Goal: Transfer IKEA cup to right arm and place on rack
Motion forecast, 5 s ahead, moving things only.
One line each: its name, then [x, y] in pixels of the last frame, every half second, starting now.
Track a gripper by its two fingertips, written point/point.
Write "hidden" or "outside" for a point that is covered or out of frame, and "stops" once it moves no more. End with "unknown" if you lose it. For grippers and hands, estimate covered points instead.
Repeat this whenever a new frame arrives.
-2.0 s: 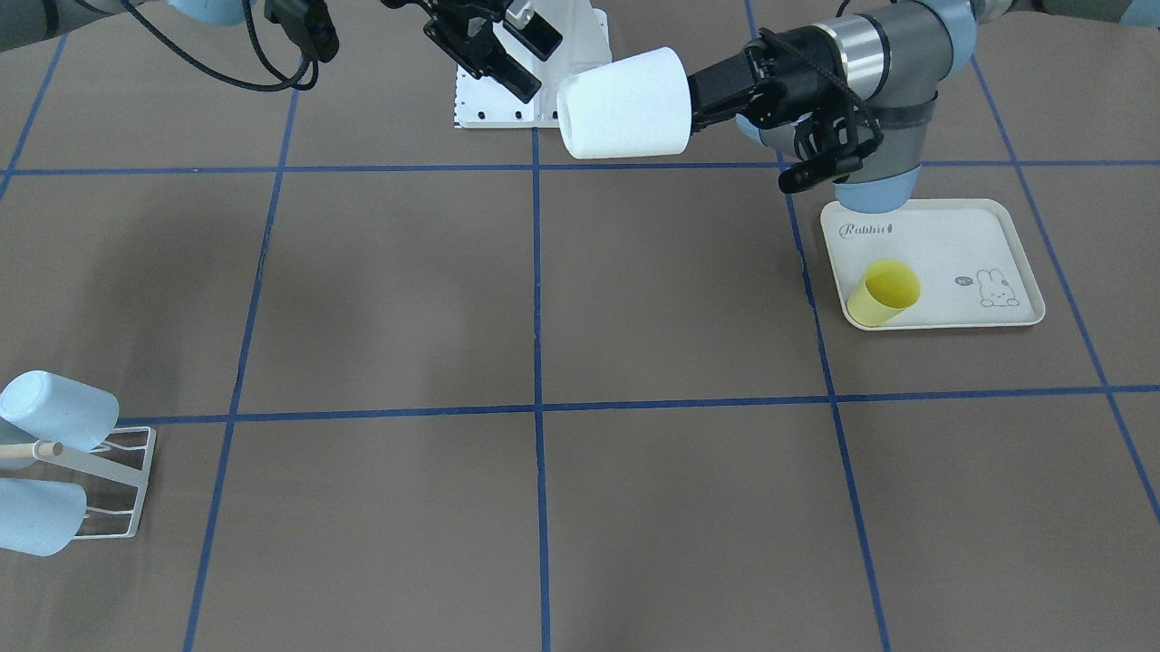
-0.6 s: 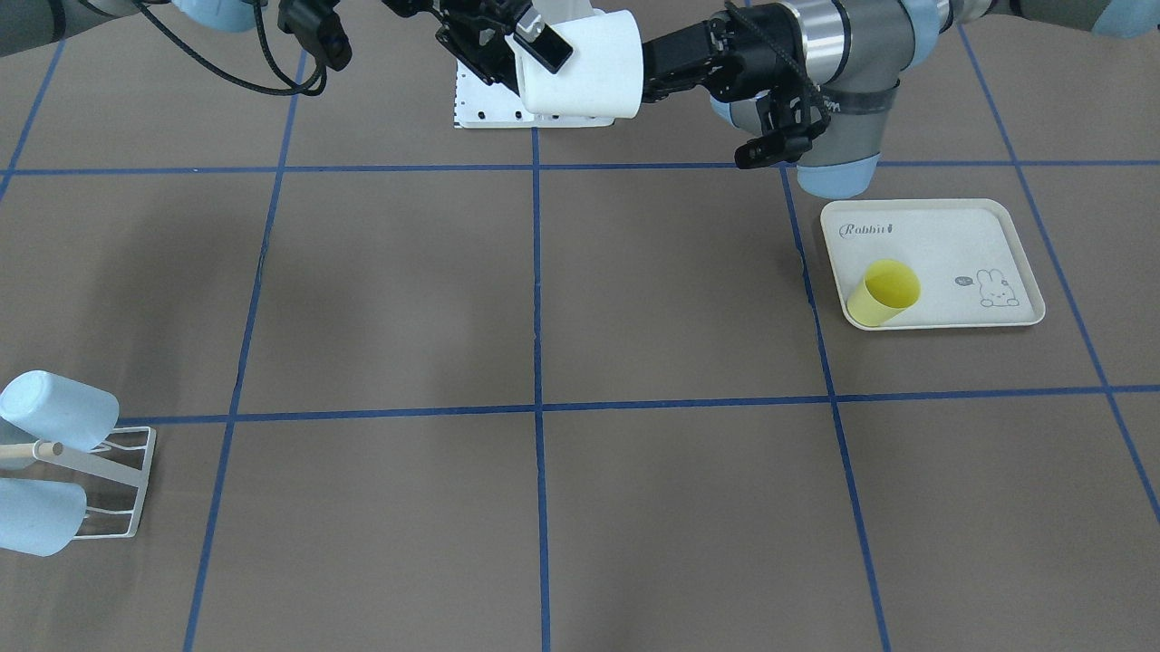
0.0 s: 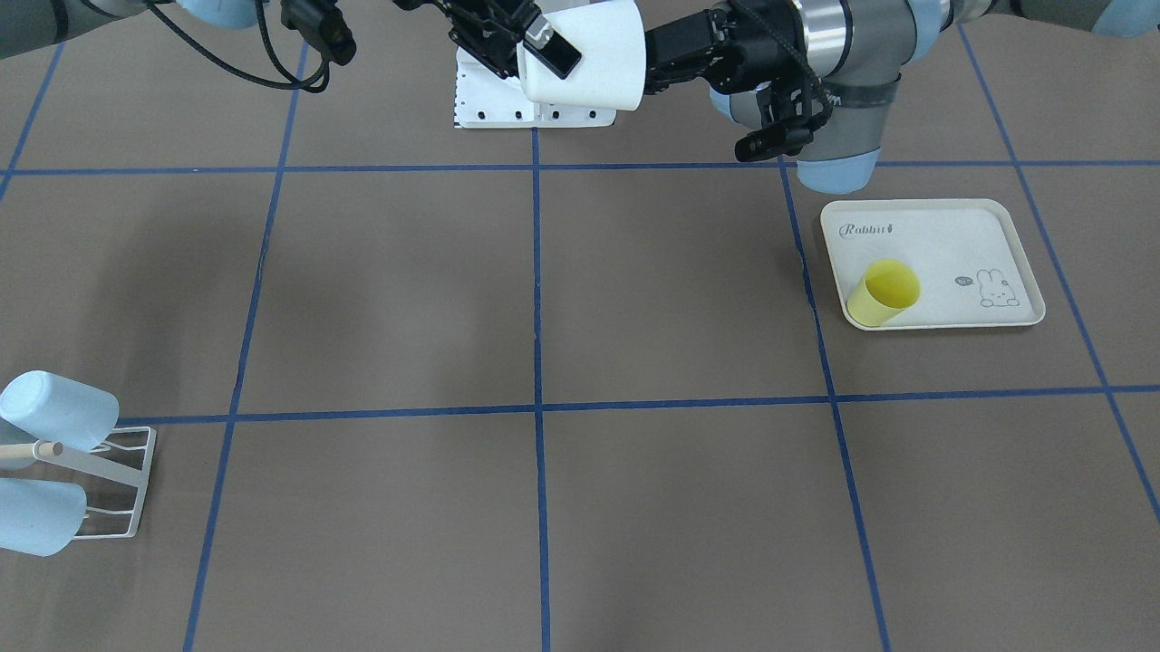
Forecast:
white cup: [584, 56] [538, 87] [475, 134] [393, 201] hidden hidden hidden hidden hidden hidden hidden
robot's left gripper: [579, 75]/[582, 71] [584, 90]/[605, 64] [606, 151]/[626, 127] [613, 162]/[632, 138] [614, 165]/[633, 142] stops
robot's right gripper: [575, 68]/[563, 93] [563, 75]/[552, 99] [431, 167]/[428, 184] [145, 403]/[131, 396] outside outside outside outside outside outside outside

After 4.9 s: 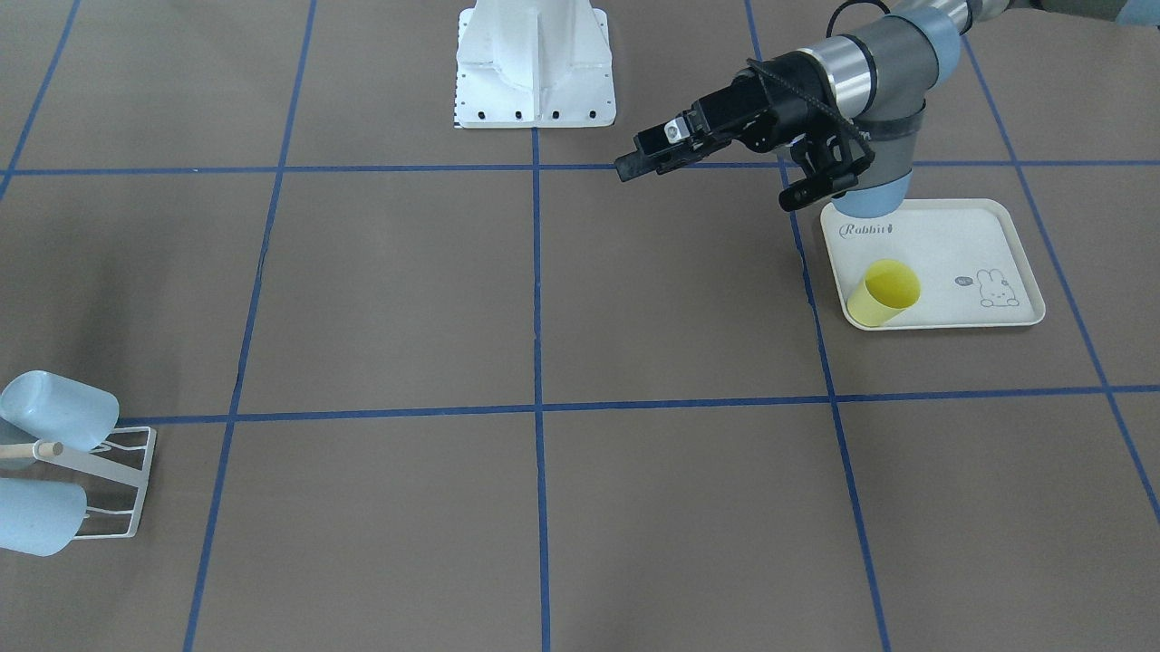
robot's left gripper: [618, 171]/[637, 149] [618, 166]/[638, 143] [619, 164]/[638, 141] [618, 158]/[638, 133] [617, 154]/[638, 129] [617, 154]/[638, 128] [617, 152]/[638, 127] [652, 163]/[674, 133] [810, 258]/[806, 228] [951, 320]/[920, 304] [973, 310]/[935, 308]
robot's right gripper: outside outside outside outside outside outside outside outside [113, 482]/[31, 481] [223, 453]/[146, 453] [264, 448]/[189, 449]

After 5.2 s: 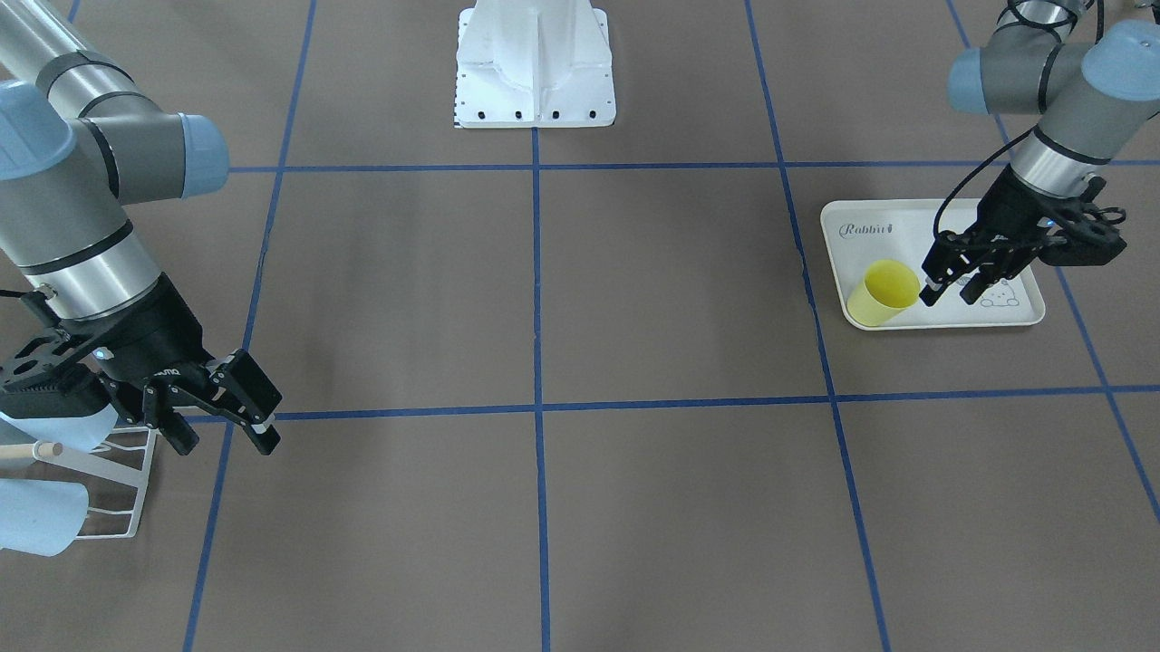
yellow cup: [883, 293] [879, 292] [876, 290] [870, 275] [863, 255] [761, 229] [631, 202] [557, 171] [540, 138] [523, 104] [521, 83]
robot's left gripper: [963, 301]/[926, 302] [938, 293]/[901, 295] [911, 289]/[885, 290] [900, 280]/[898, 280] [901, 253]/[899, 253] [811, 229]/[808, 228] [657, 202]/[655, 202] [550, 187]/[548, 186] [522, 141]/[521, 140] [530, 111]/[529, 109] [536, 106]/[535, 104]
robot's right gripper: [269, 447]/[193, 448] [271, 446]/[195, 447] [271, 446]/[196, 447] [272, 445]/[196, 447] [275, 443]/[199, 445] [278, 434]/[203, 437] [319, 358]/[248, 361] [365, 260]/[305, 270] [375, 177]/[328, 195] [379, 103]/[347, 129] [384, 56]/[367, 89]

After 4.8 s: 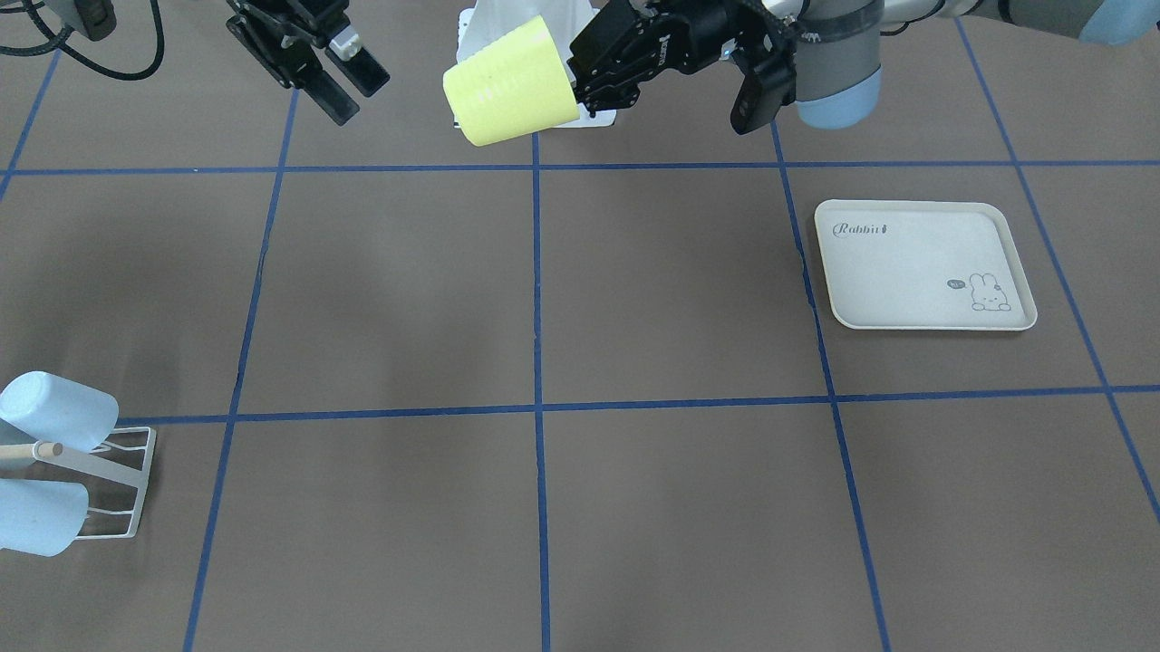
yellow cup: [513, 83] [532, 82] [533, 79] [520, 76] [507, 72] [498, 70] [494, 67] [490, 63] [486, 59] [473, 71] [457, 87]
robot's left gripper: [534, 108]/[533, 106] [543, 99]/[544, 97] [543, 109]/[544, 107] [537, 106]/[537, 104] [516, 94]/[516, 93] [504, 93]/[504, 92] [500, 88]/[500, 87] [494, 81]/[494, 79] [493, 79]/[493, 78] [493, 84]/[500, 57] [522, 112]/[530, 78]
robot's right gripper: [383, 66]/[362, 99] [385, 56]/[372, 86] [404, 58]/[397, 84] [417, 59]/[423, 80] [426, 64]/[437, 83] [448, 64]/[457, 83] [451, 68]/[460, 85] [453, 74]/[461, 90] [460, 77]/[466, 90] [463, 74]/[468, 87] [441, 94]/[447, 107]

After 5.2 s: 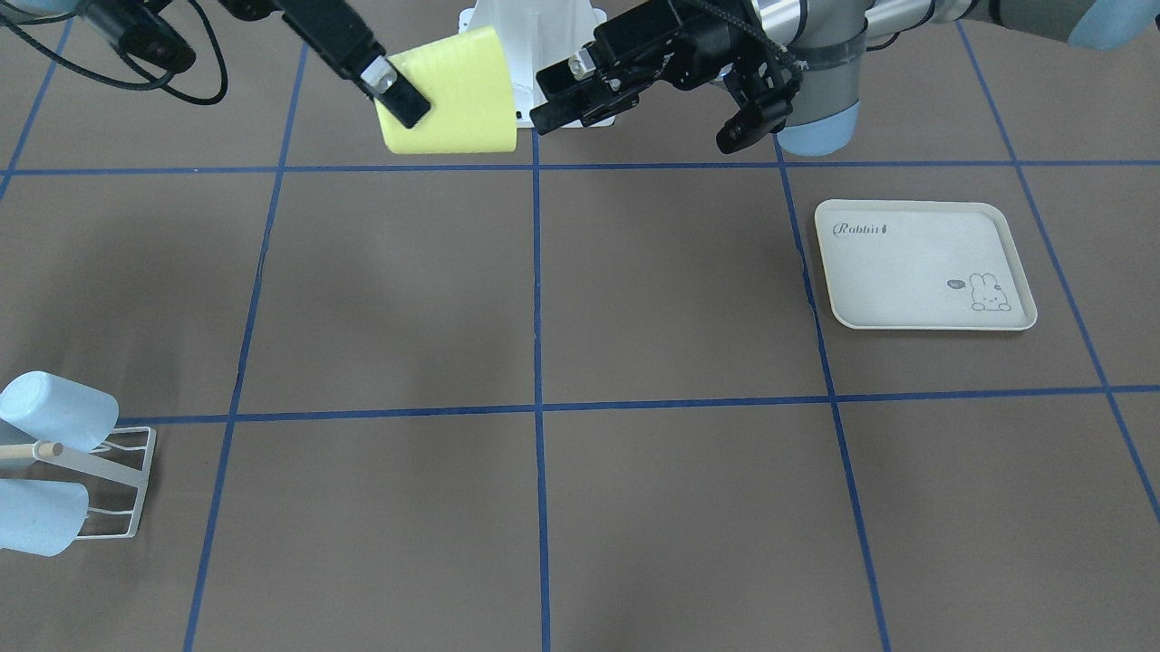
yellow cup: [449, 94] [263, 267] [134, 388] hidden hidden hidden hidden hidden hidden hidden hidden
robot's left gripper: [545, 130]/[552, 96] [641, 174]/[644, 136] [756, 231]/[745, 196] [773, 238]/[760, 204] [771, 239]/[758, 206] [769, 238]/[756, 204] [768, 234]/[755, 199] stops
robot's right gripper: [402, 148]/[408, 158] [235, 337]/[213, 331] outside outside outside outside outside outside outside outside outside

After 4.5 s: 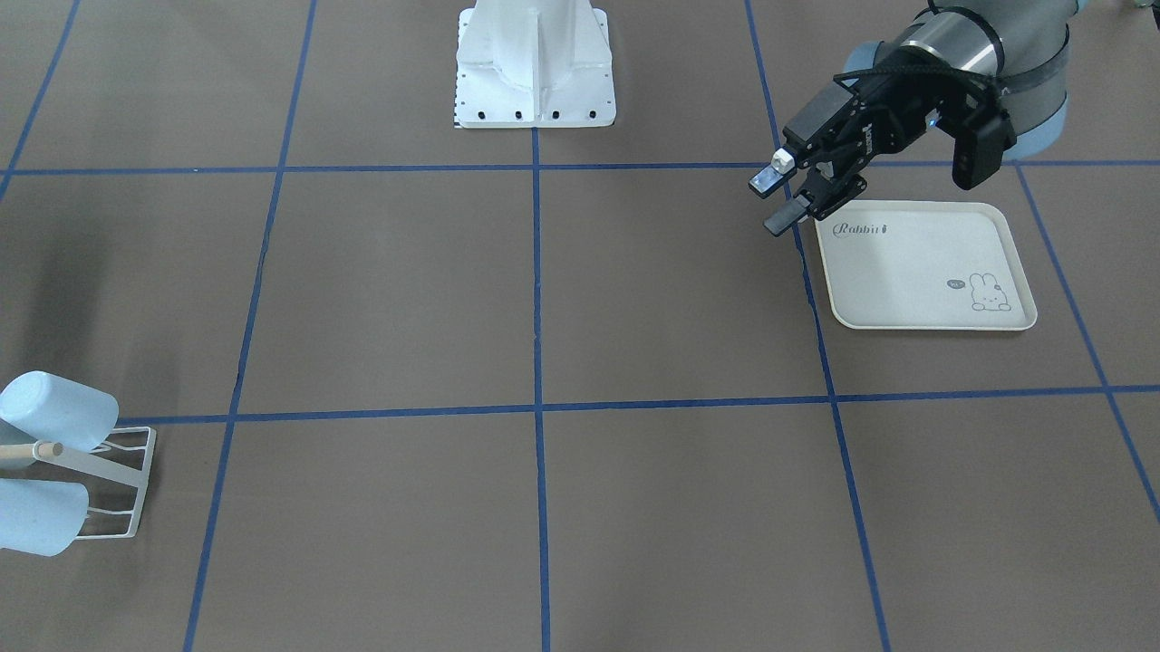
robot's left gripper: [768, 231]/[755, 195] [767, 229]/[755, 193] [766, 225]/[754, 188] [766, 221]/[753, 183] [766, 220]/[754, 182] [814, 247]/[792, 214] [1030, 271]/[982, 244] outside outside outside outside

